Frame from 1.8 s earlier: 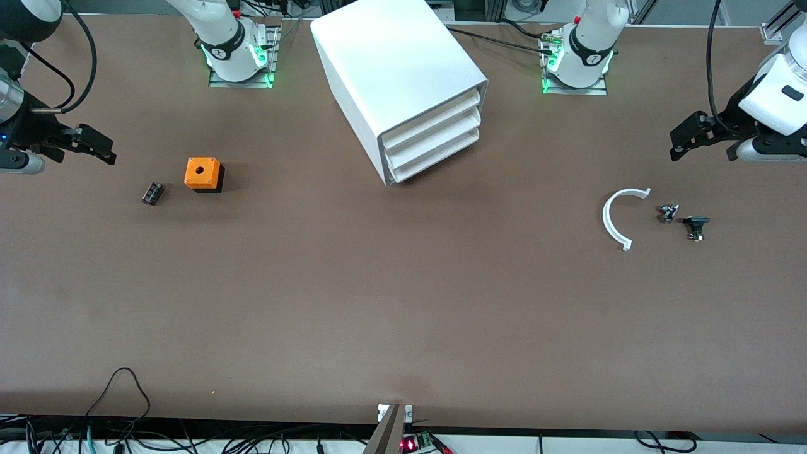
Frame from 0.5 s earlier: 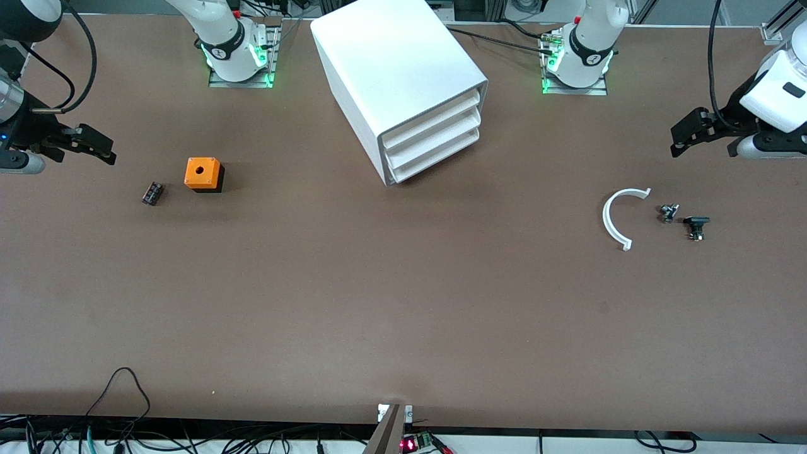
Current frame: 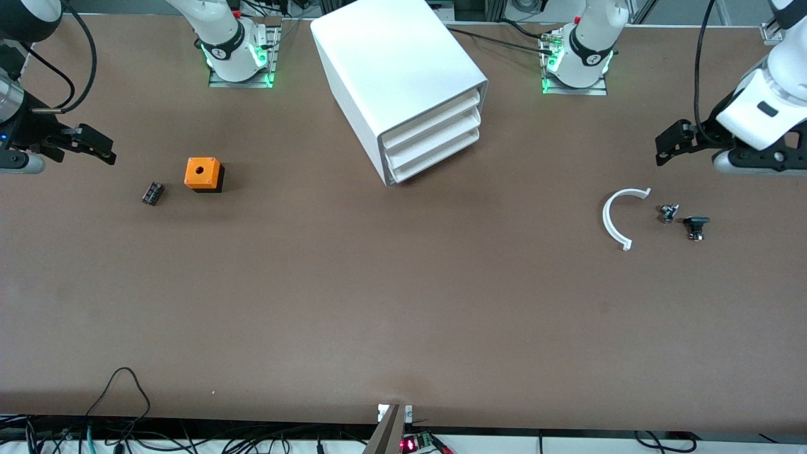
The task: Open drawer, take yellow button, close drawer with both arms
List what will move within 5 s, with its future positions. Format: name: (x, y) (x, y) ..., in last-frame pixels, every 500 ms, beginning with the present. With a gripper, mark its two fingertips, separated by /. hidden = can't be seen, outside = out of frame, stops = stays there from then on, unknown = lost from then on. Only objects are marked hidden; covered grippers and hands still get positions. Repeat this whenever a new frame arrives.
white top drawer: (411, 91) (411, 91) (411, 91) (411, 91) (411, 91) (411, 91) (434, 121) (454, 150) (458, 156) stops
yellow button with black body: hidden hidden hidden hidden hidden hidden (451, 160) (457, 169) (462, 177) stops
robot's left gripper: (658, 162)/(710, 164) (630, 174)/(678, 177) (567, 176)/(605, 181) (484, 146)/(510, 148) (443, 114)/(466, 119) (433, 107)/(447, 112) (470, 156)/(476, 157) (488, 189)/(500, 191) (573, 213)/(606, 220) (663, 174)/(713, 180) (676, 172)/(729, 172)
robot's right gripper: (64, 158)/(111, 161) (64, 159)/(111, 162) (71, 173)/(118, 175) (112, 182)/(157, 180) (116, 186)/(161, 184) (121, 188)/(167, 183) (136, 189)/(181, 182) (209, 193)/(254, 176) (261, 208)/(301, 185) (390, 206)/(420, 171) (456, 196)/(472, 158)

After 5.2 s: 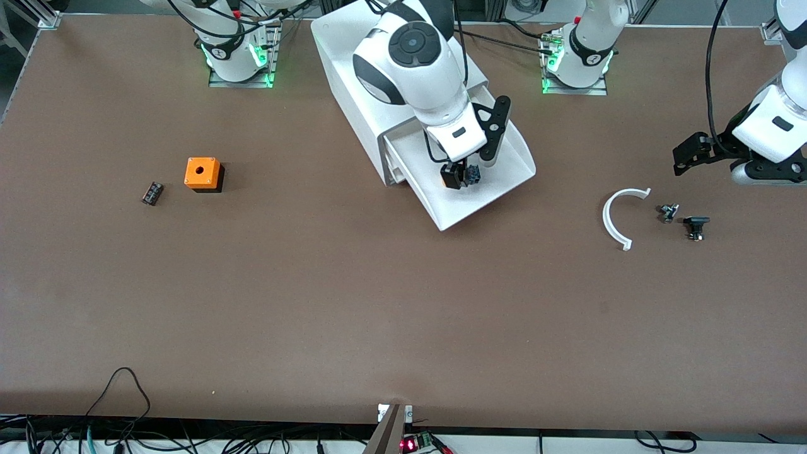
white top drawer: (458, 156) (458, 156) (458, 156) (458, 156) (458, 156) (458, 156) (458, 156) (458, 156) (458, 156) (456, 154) (436, 127)
yellow button with black body: (462, 177) (462, 177) (462, 177) (462, 177) (459, 174) (454, 168) (448, 162) (330, 208) (220, 229) (176, 228) (185, 222)
robot's left gripper: (677, 172)/(729, 172) (677, 172)/(729, 172) (677, 172)/(729, 172) (677, 172)/(729, 172) (677, 172)/(729, 172) (678, 172)/(730, 172) (678, 172)/(730, 172) (666, 178)/(716, 179) (589, 216)/(629, 208) (508, 216)/(540, 203) (466, 184)/(497, 170)
robot's right gripper: (463, 186)/(476, 149) (453, 189)/(460, 153) (457, 192)/(463, 157) (456, 194)/(459, 162) (462, 184)/(462, 166) (464, 180)/(465, 165) (451, 172)/(454, 156) (317, 220)/(330, 204) (211, 232)/(227, 223) (168, 231)/(183, 224) (175, 224)/(189, 219)

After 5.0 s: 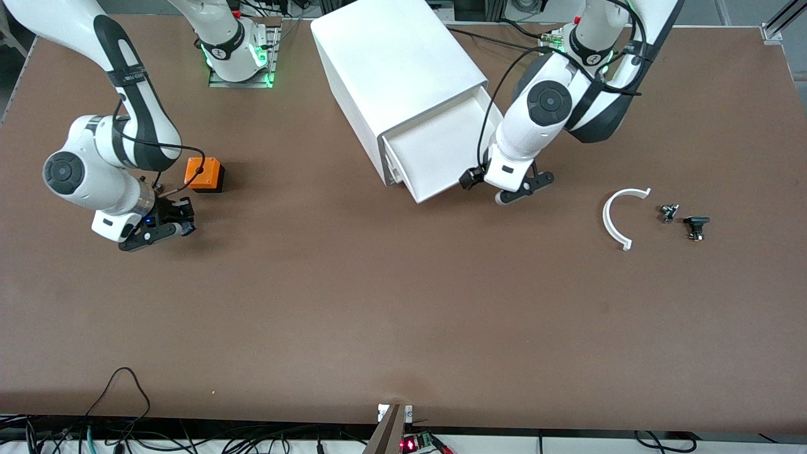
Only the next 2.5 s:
white top drawer: (438, 130) (412, 92) stops
robot's left gripper: (468, 186)/(499, 172) (438, 149)/(471, 140) (436, 142)/(469, 135) (531, 210)/(567, 203) (654, 171)/(703, 172) (657, 157)/(707, 159)
robot's right gripper: (175, 224)/(189, 219) (184, 222)/(198, 218) (167, 220)/(200, 210) (162, 206)/(197, 200) (108, 197)/(157, 190) (32, 190)/(85, 192)

